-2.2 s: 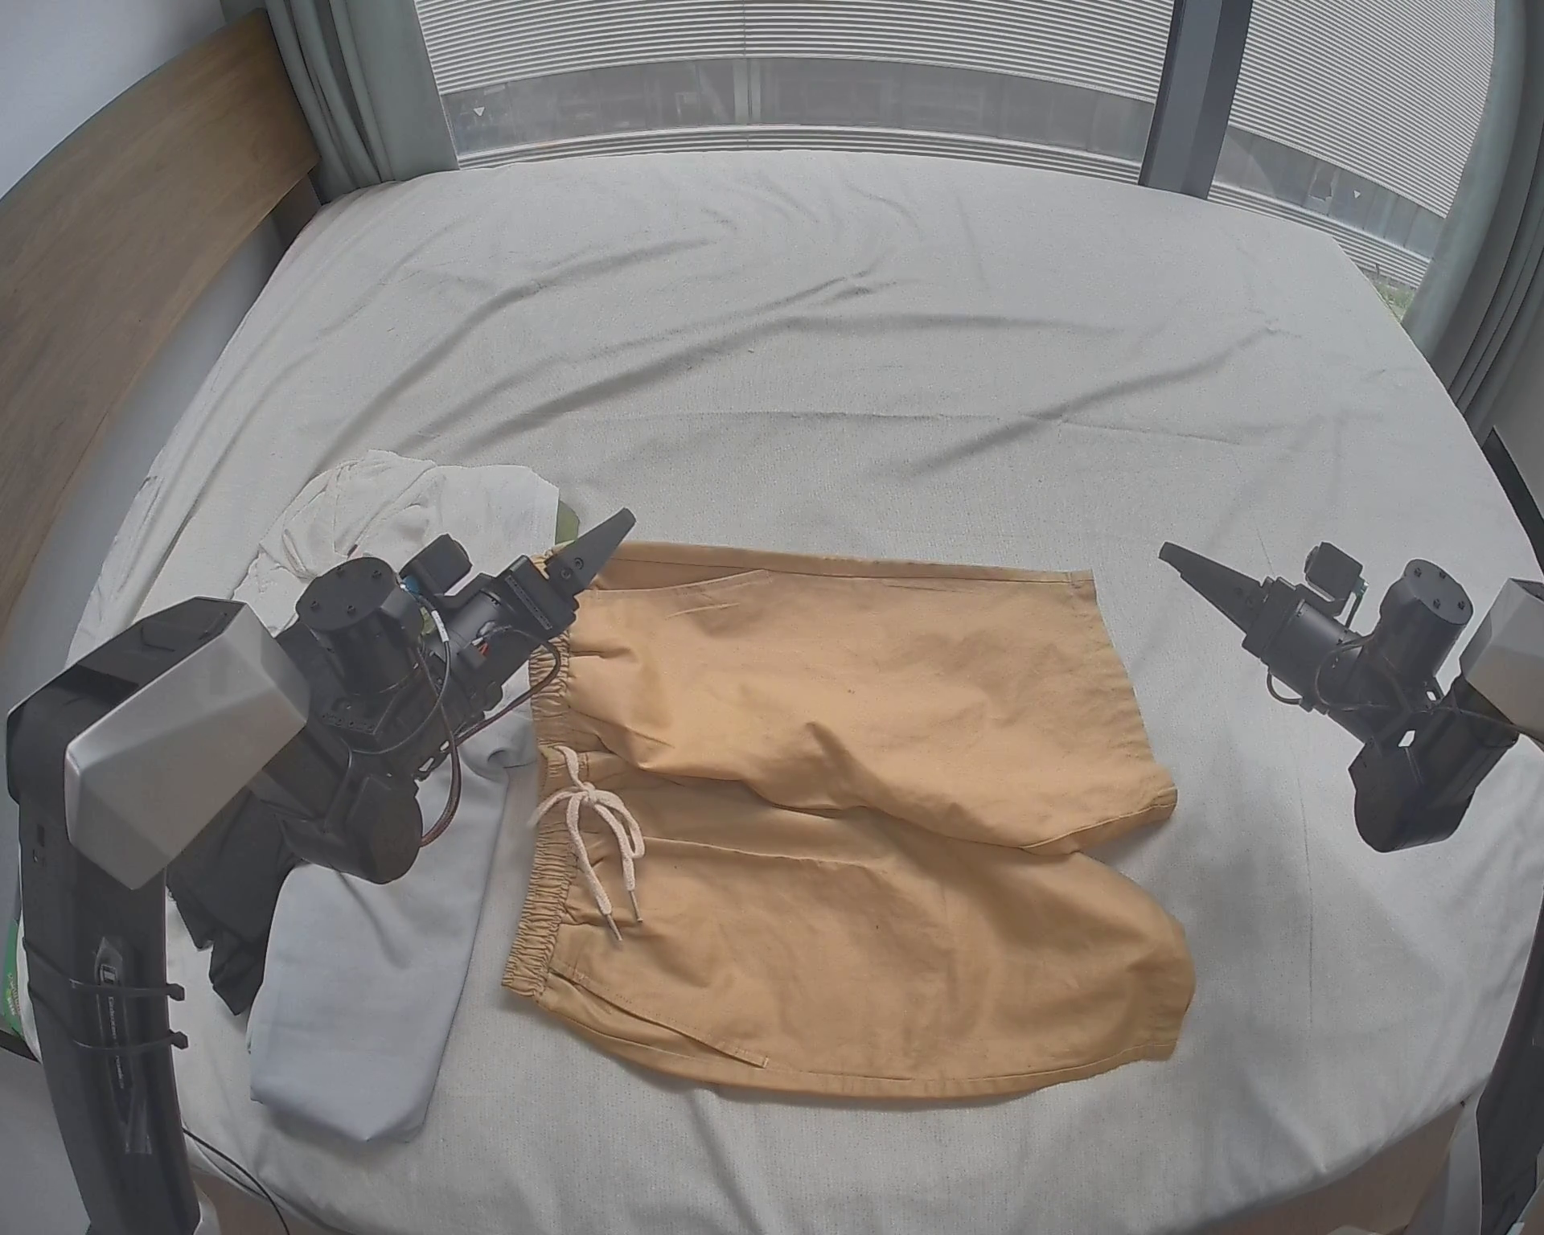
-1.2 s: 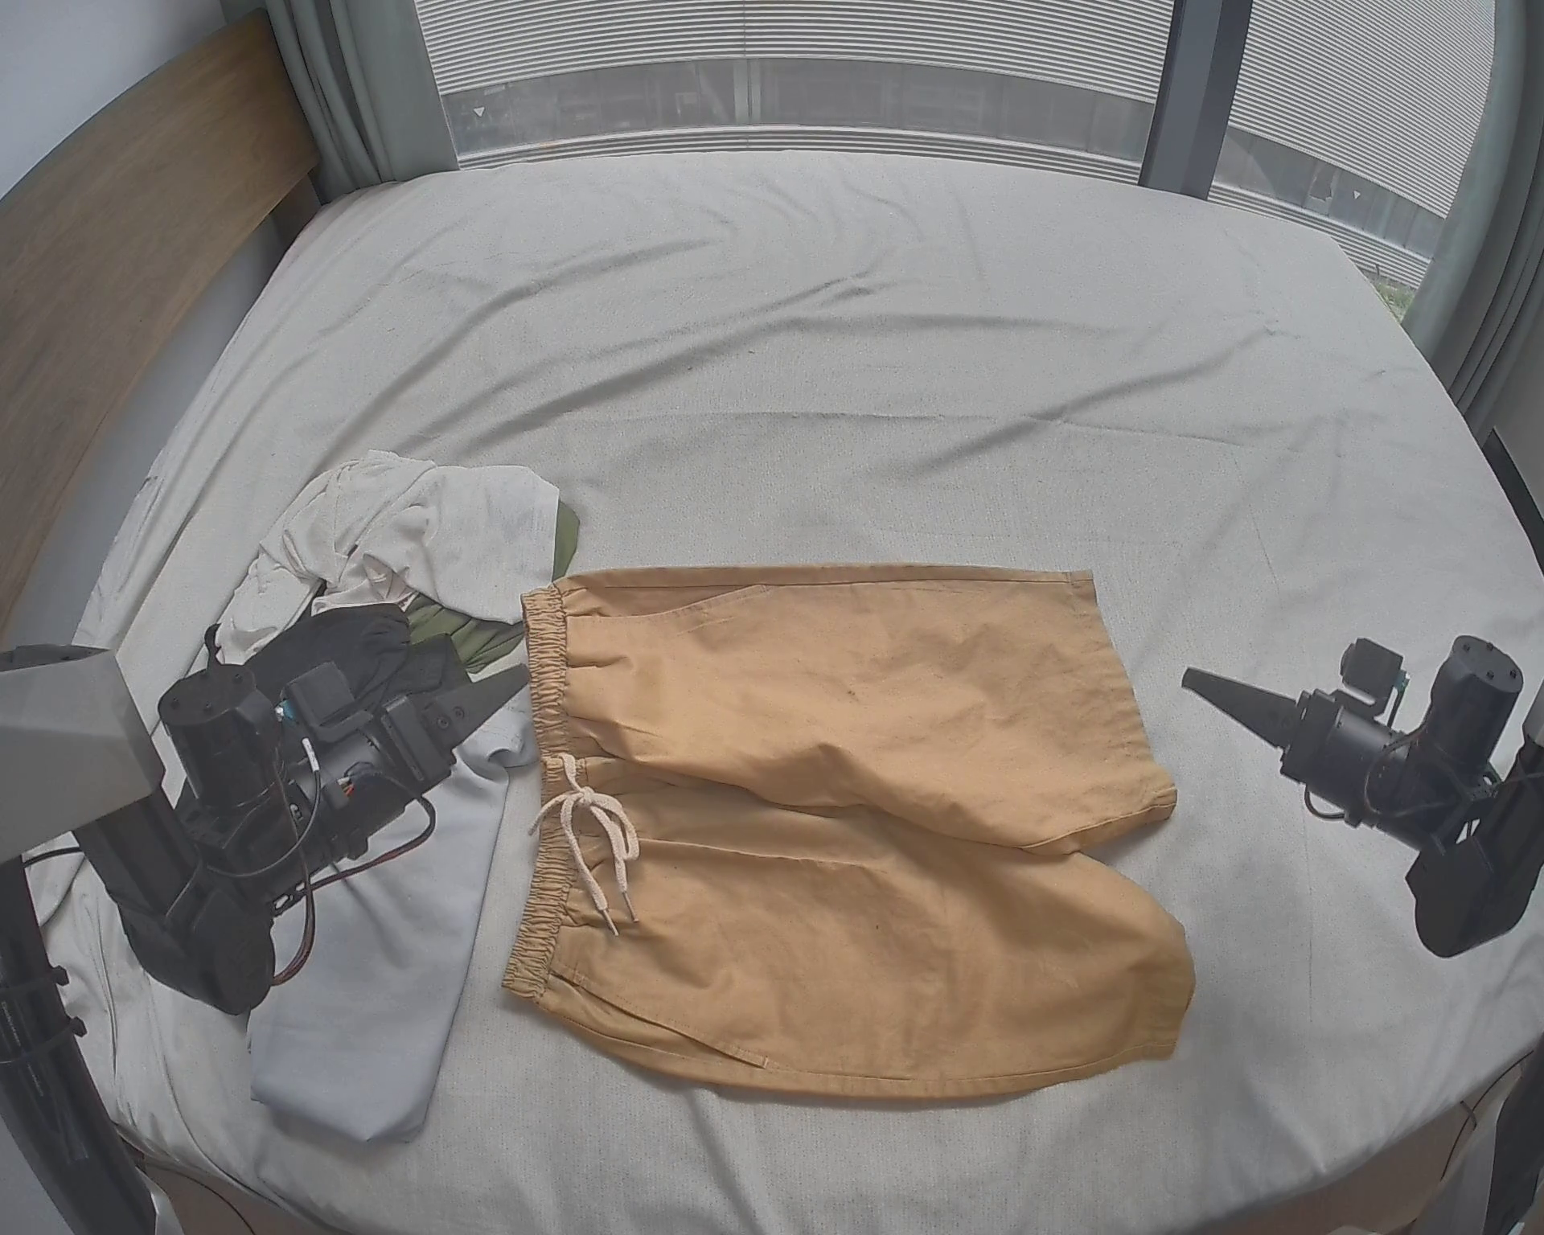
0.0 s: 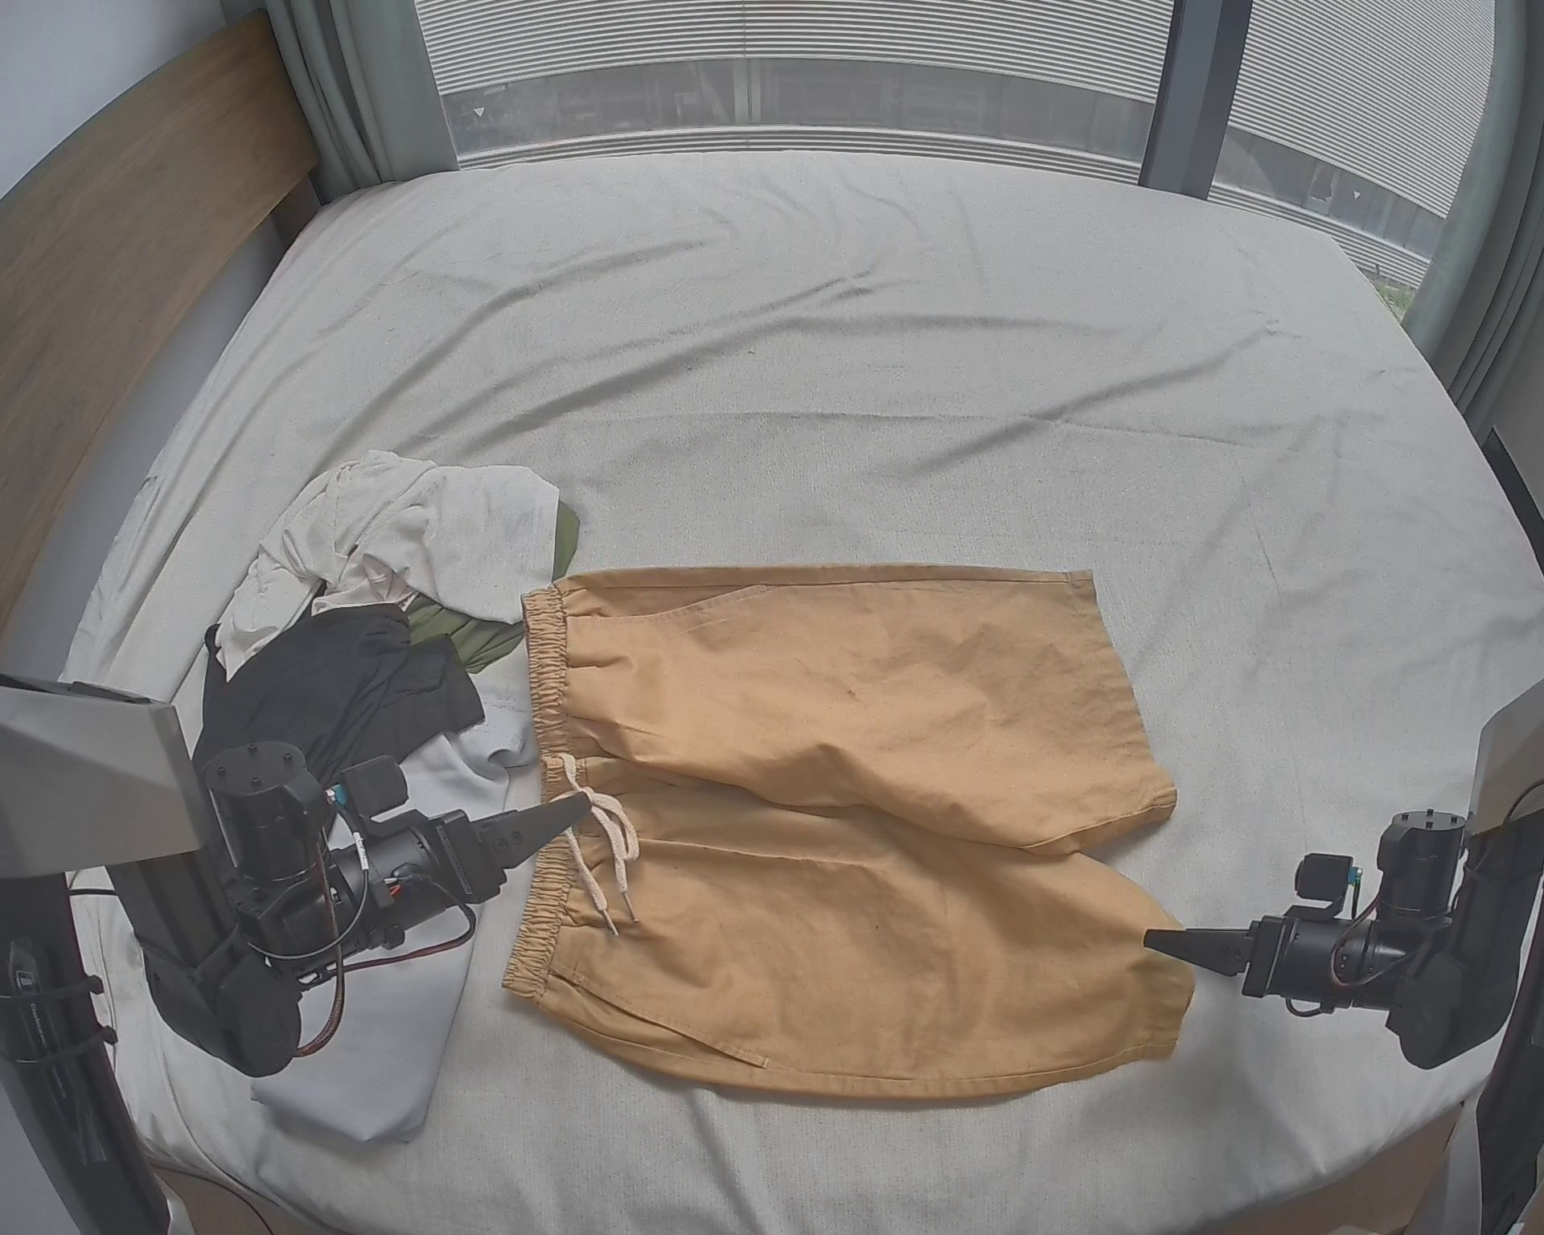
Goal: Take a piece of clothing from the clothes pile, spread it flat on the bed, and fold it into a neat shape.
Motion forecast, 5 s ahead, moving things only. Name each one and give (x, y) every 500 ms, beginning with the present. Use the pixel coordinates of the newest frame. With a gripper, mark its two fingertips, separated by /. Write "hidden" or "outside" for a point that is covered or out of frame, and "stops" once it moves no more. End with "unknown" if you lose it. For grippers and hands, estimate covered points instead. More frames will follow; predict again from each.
robot's right gripper: (1148, 936)/(1188, 933) (1125, 955)/(1156, 957) (1118, 868)/(1137, 883) (1106, 861)/(1126, 881) (1099, 961)/(1126, 955) (1052, 1016)/(1069, 1000) (1053, 1009)/(1054, 1008) (1029, 1028)/(1030, 1027) (1014, 1028)/(1034, 1012) (1198, 833)/(1188, 867) (1197, 848)/(1217, 876)

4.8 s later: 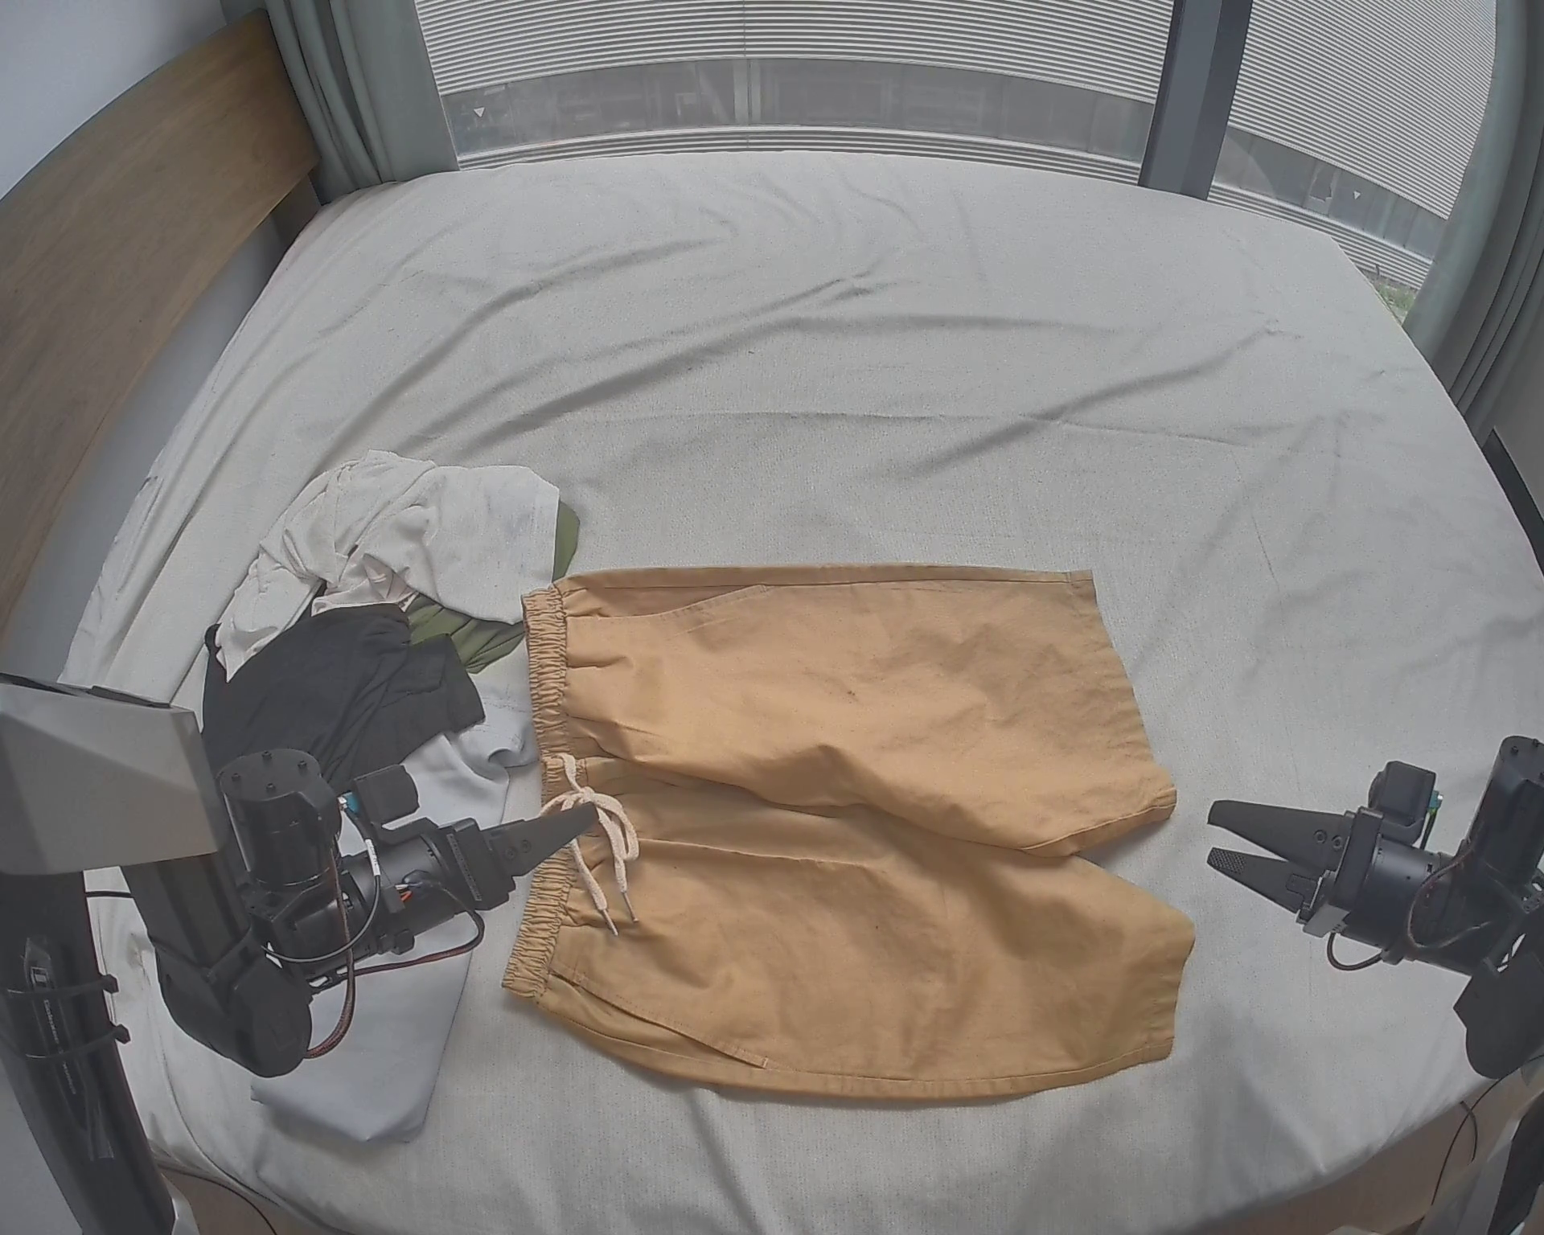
robot's right gripper: (1216, 808)/(1216, 849) (1189, 881)/(1215, 912) (1149, 896)/(1183, 929) (1147, 899)/(1148, 901) (1094, 929)/(1096, 930) (999, 1005)/(1001, 1004) (931, 1076)/(984, 1055) (940, 1041)/(1009, 1023) (888, 1122)/(956, 1089) (913, 1130)/(982, 1094) (975, 1016)/(1041, 990)

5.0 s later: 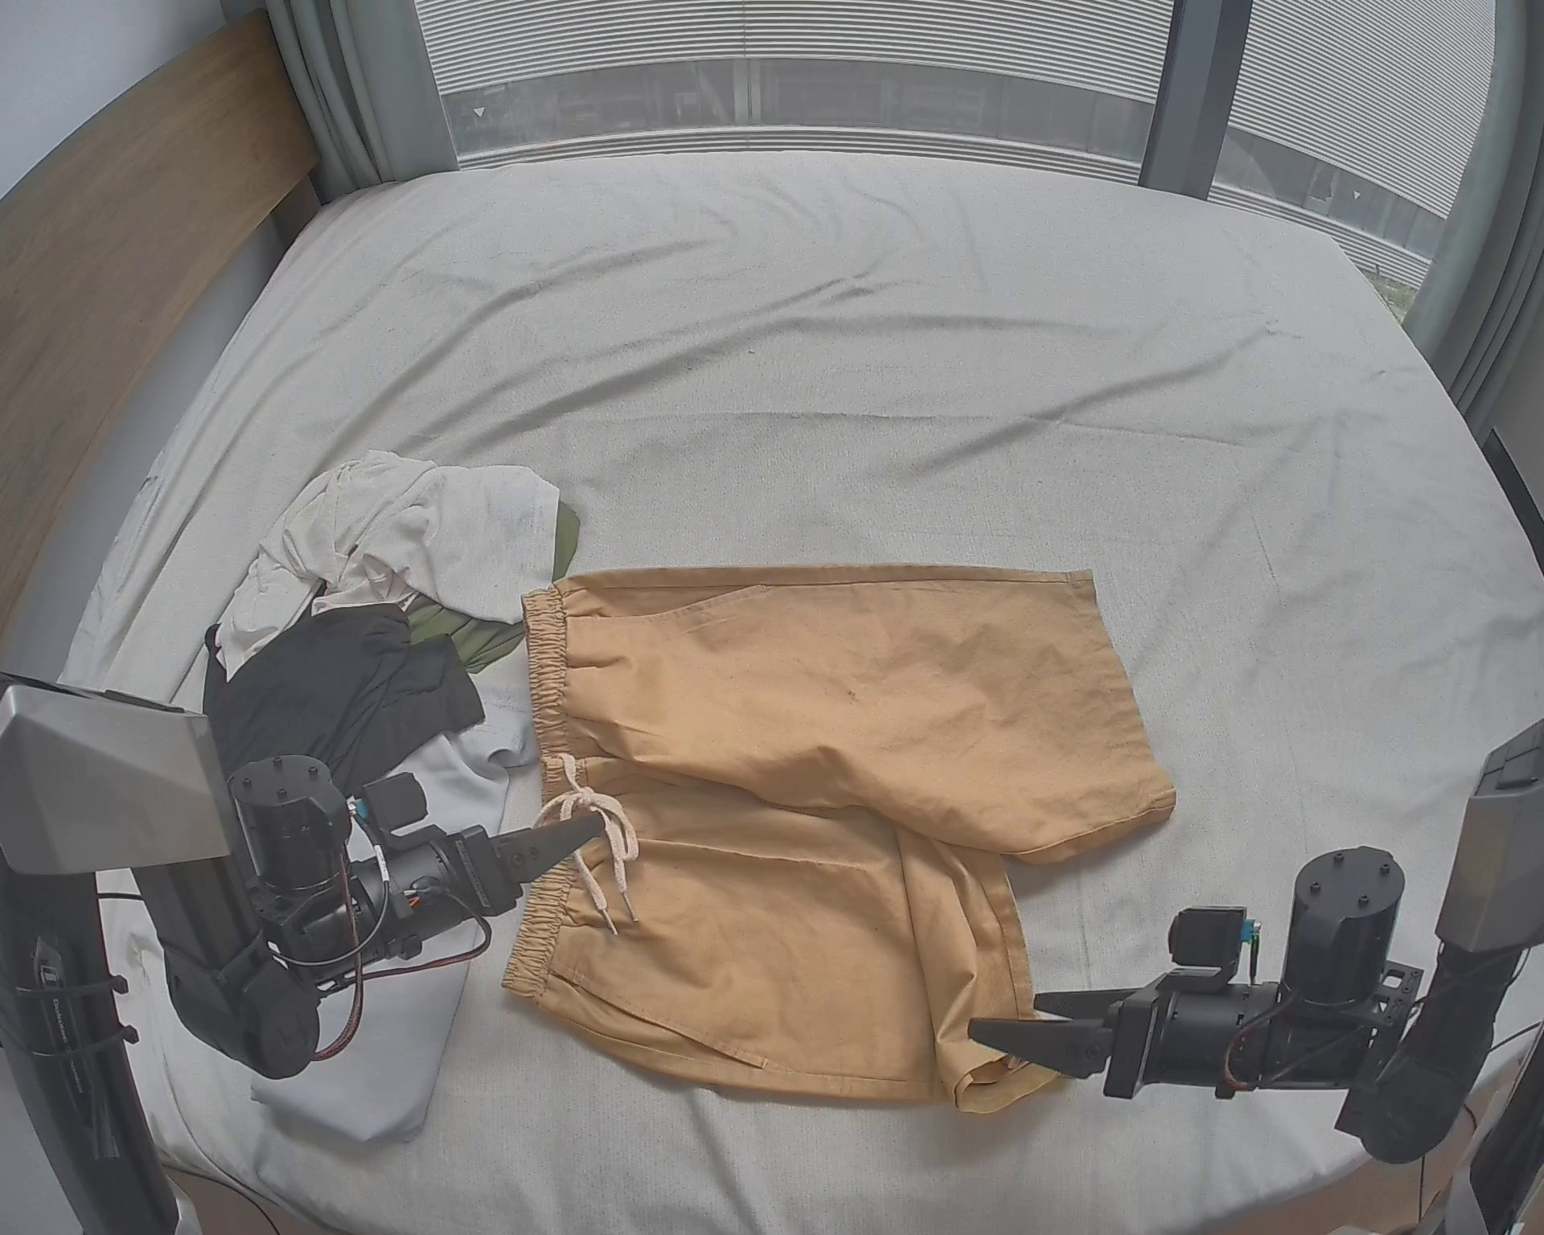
tan drawstring shorts: (818, 815) (818, 816) (818, 817) (820, 820) (820, 820) (818, 820) (822, 822) (832, 826) (841, 827) stops
robot's right gripper: (975, 1016)/(1041, 990) (973, 1073)/(1045, 1052) (968, 1075)/(1044, 1059) (982, 1021)/(1047, 1045) (987, 1012)/(1052, 1046) (1015, 1029)/(1019, 1032) (1042, 1008)/(1046, 1010) (1123, 902)/(1126, 905) (1150, 840)/(1153, 843) (1177, 802)/(1180, 805) (1182, 781)/(1206, 803)

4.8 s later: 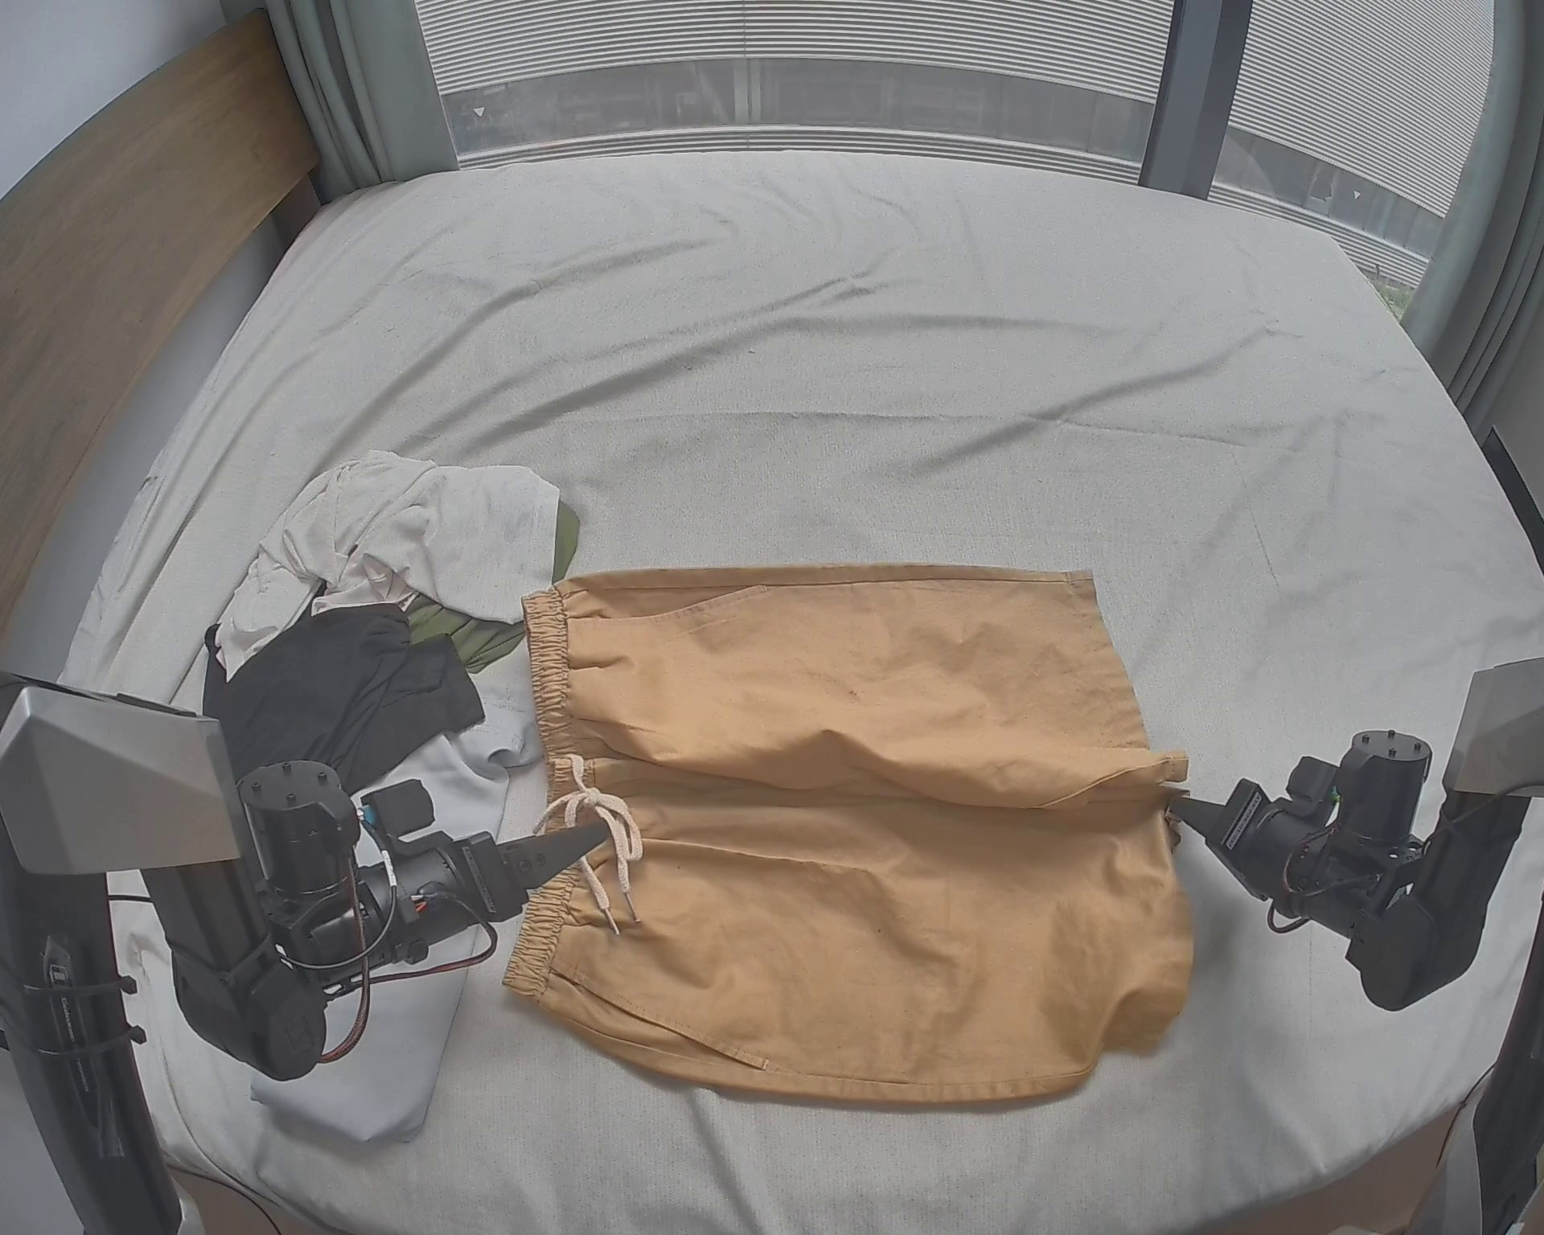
robot's left gripper: (536, 840)/(603, 827) (534, 840)/(602, 827) (523, 847)/(590, 834) (521, 845)/(589, 832) (524, 844)/(592, 832) (525, 845)/(593, 833) (525, 843)/(592, 831) (524, 849)/(592, 837) (516, 946)/(583, 934) (514, 974)/(581, 959) (548, 971)/(555, 969)
robot's right gripper: (1181, 798)/(1184, 801) (1192, 773)/(1245, 817) (1180, 889)/(1230, 918) (1119, 966)/(1180, 969) (1077, 1039)/(1143, 1038) (1083, 1043)/(1147, 1043) (1106, 1036)/(1142, 1036) (1123, 1048)/(1126, 1048) (1131, 1049)/(1134, 1049) (1132, 1046)/(1135, 1047) (1135, 1059)/(1138, 1059)

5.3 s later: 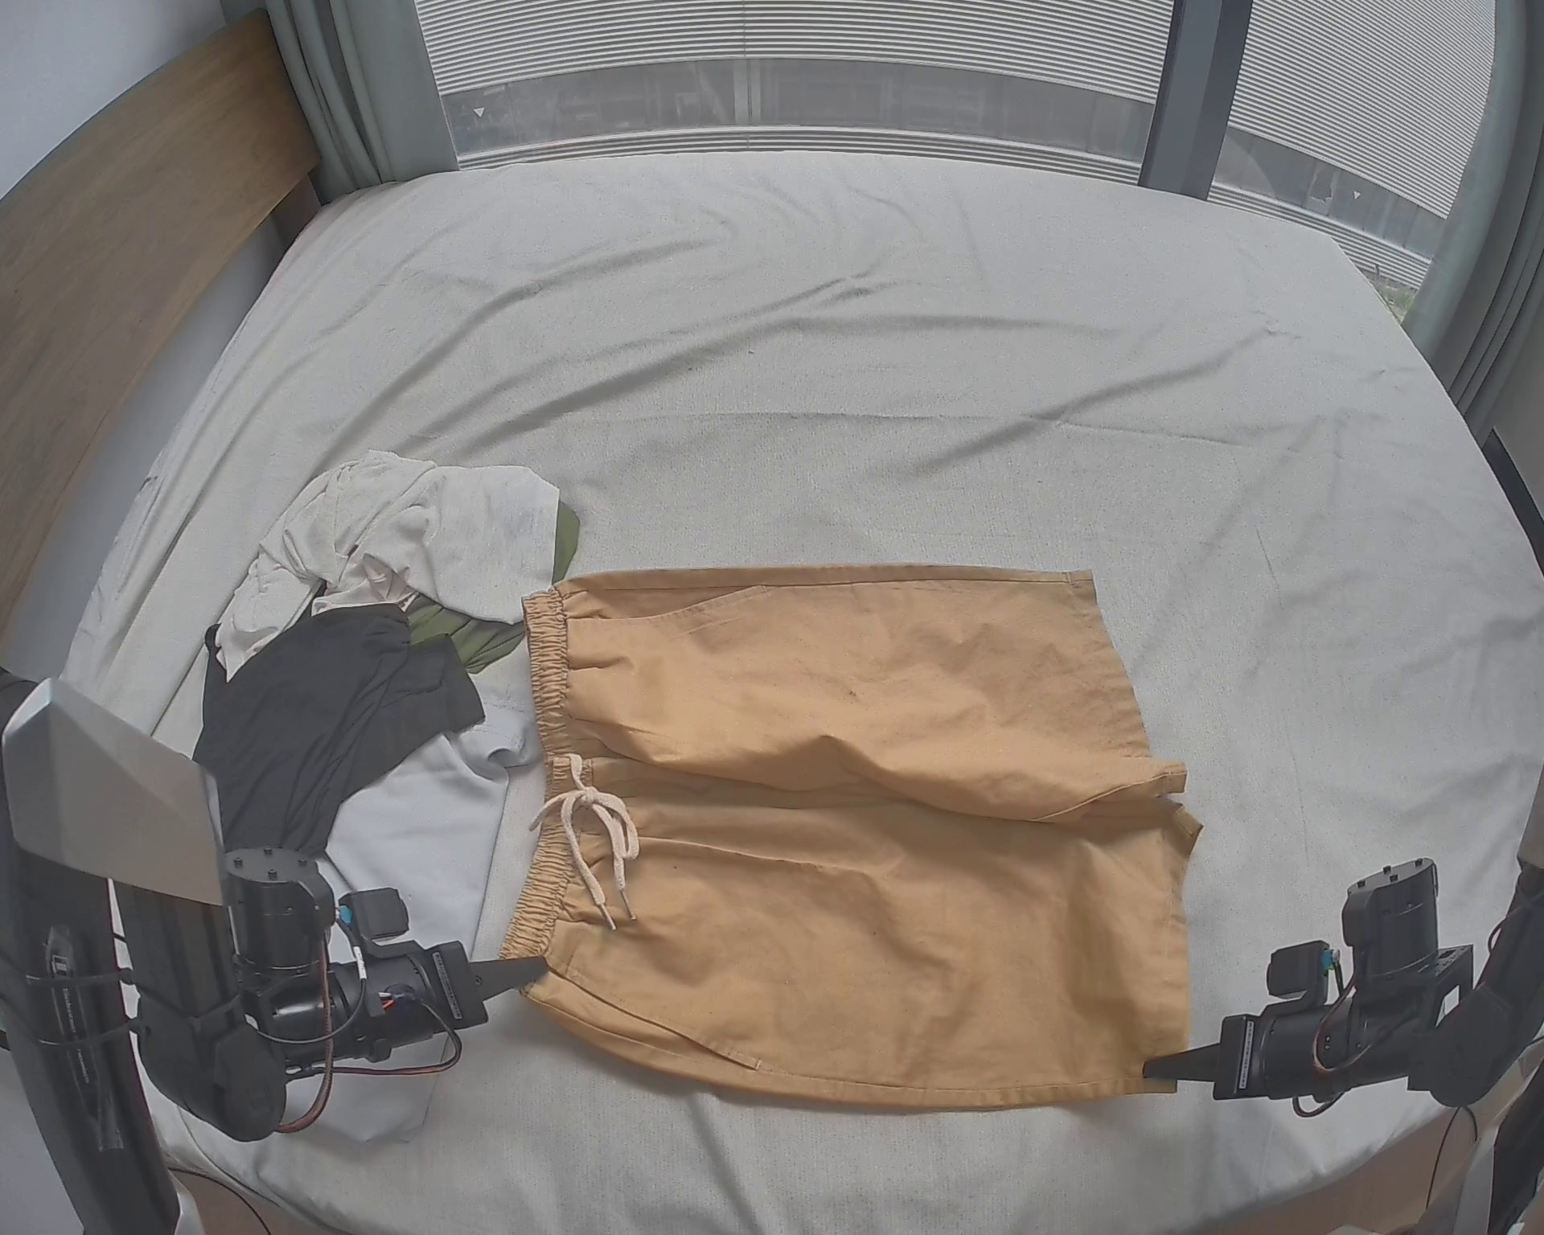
tan drawstring shorts: (849, 835) (852, 859) (852, 873) (853, 883) (854, 893) (846, 857) (839, 822) (834, 790) (843, 772) (852, 755) (861, 740)
robot's left gripper: (532, 964)/(537, 963) (518, 1002)/(523, 1002) (508, 1012)/(513, 1011) (514, 1032)/(519, 1031) (509, 1056)/(514, 1056) (492, 973)/(496, 973) (496, 925)/(500, 925) (489, 855)/(491, 853) (480, 799)/(482, 796) (481, 791)/(484, 788) (473, 755)/(475, 751)
robot's right gripper: (1150, 1063)/(1153, 1064) (1159, 1105)/(1162, 1105) (1161, 1140)/(1164, 1140) (1163, 1152)/(1167, 1151) (1162, 1158)/(1166, 1157) (1178, 1105)/(1181, 1105) (1196, 943)/(1199, 944) (1213, 822)/(1215, 824) (1227, 748)/(1230, 750) (1232, 702)/(1234, 704) (1240, 662)/(1242, 665)

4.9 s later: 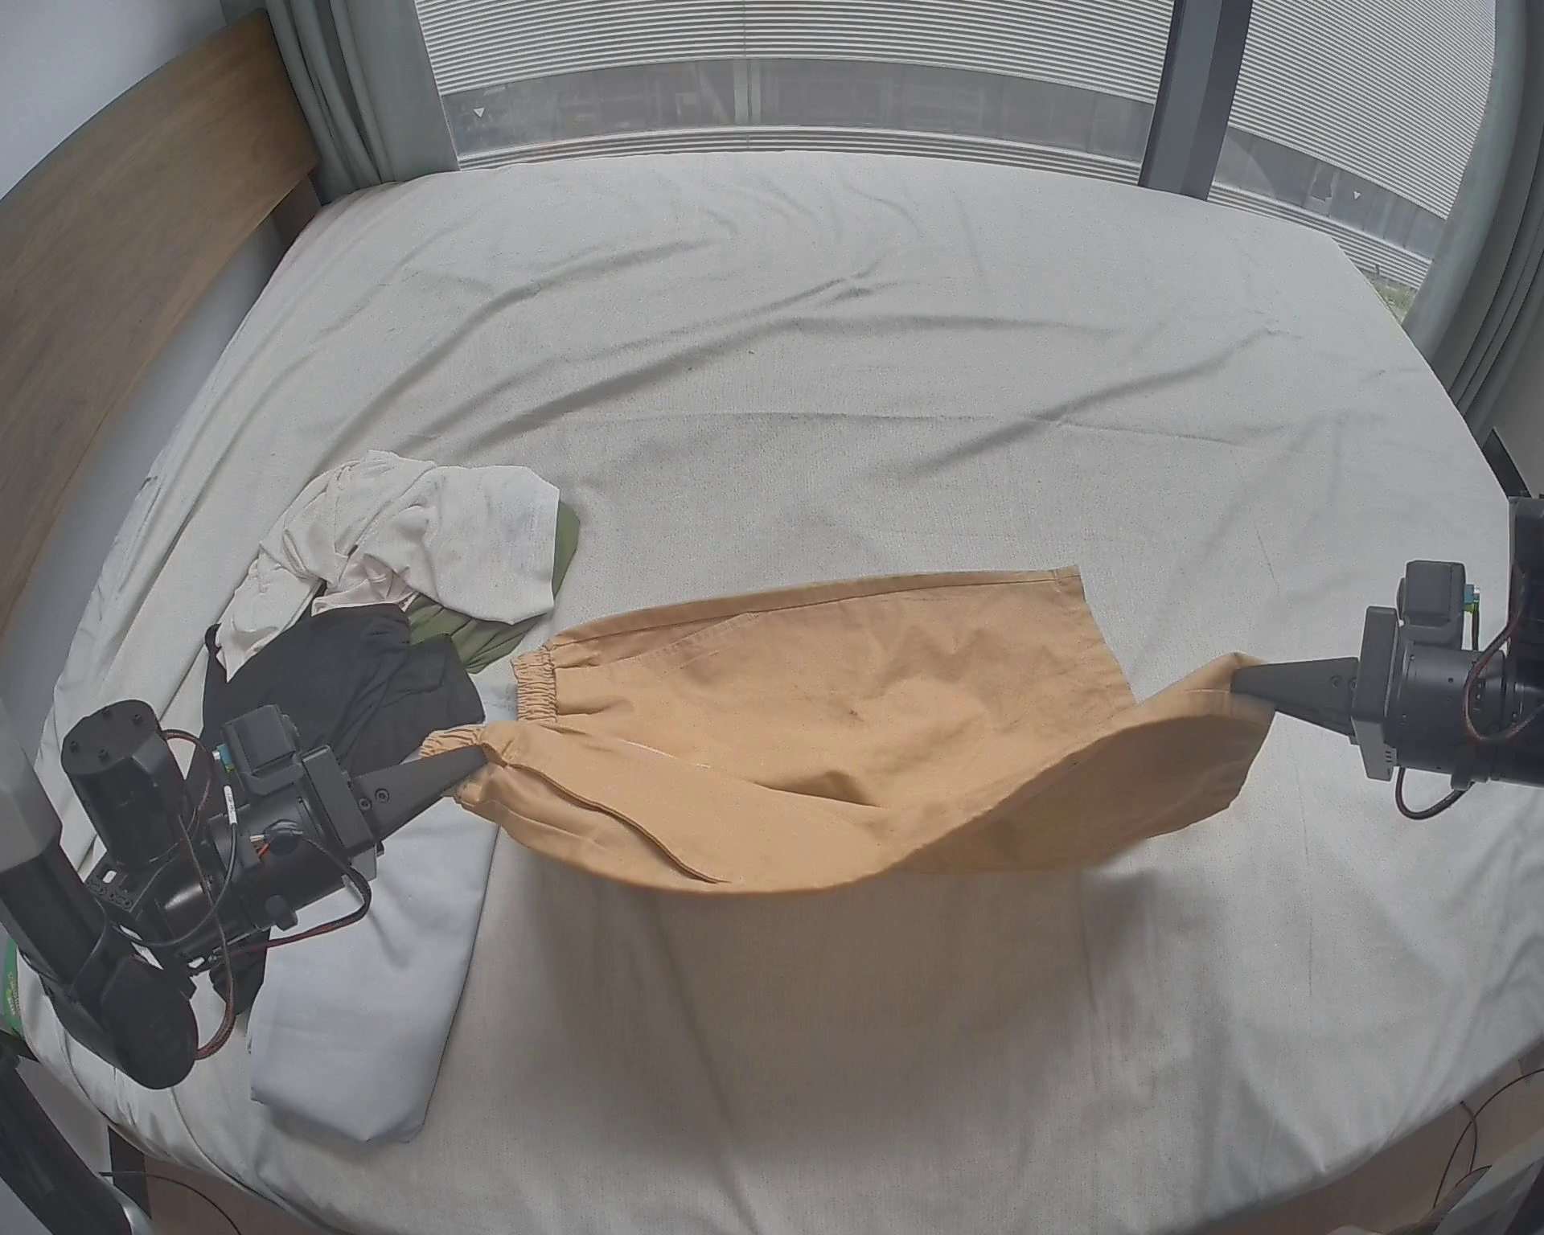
robot's left gripper: (474, 757)/(476, 753) (478, 762)/(480, 758) (489, 731)/(493, 726) (504, 719)/(508, 714) (516, 710)/(519, 706) (517, 701)/(521, 696) (501, 708)/(532, 660) (487, 703)/(528, 639) (519, 777)/(563, 741) (539, 842)/(597, 848) (537, 844)/(595, 849)
robot's right gripper: (1238, 669)/(1240, 672) (1246, 645)/(1248, 648) (1223, 616)/(1225, 620) (1186, 605)/(1188, 609) (1172, 590)/(1174, 594) (1151, 572)/(1154, 576) (1127, 543)/(1146, 565) (1114, 523)/(1167, 588) (1144, 675)/(1199, 737) (1139, 796)/(1197, 851) (1103, 800)/(1163, 852)

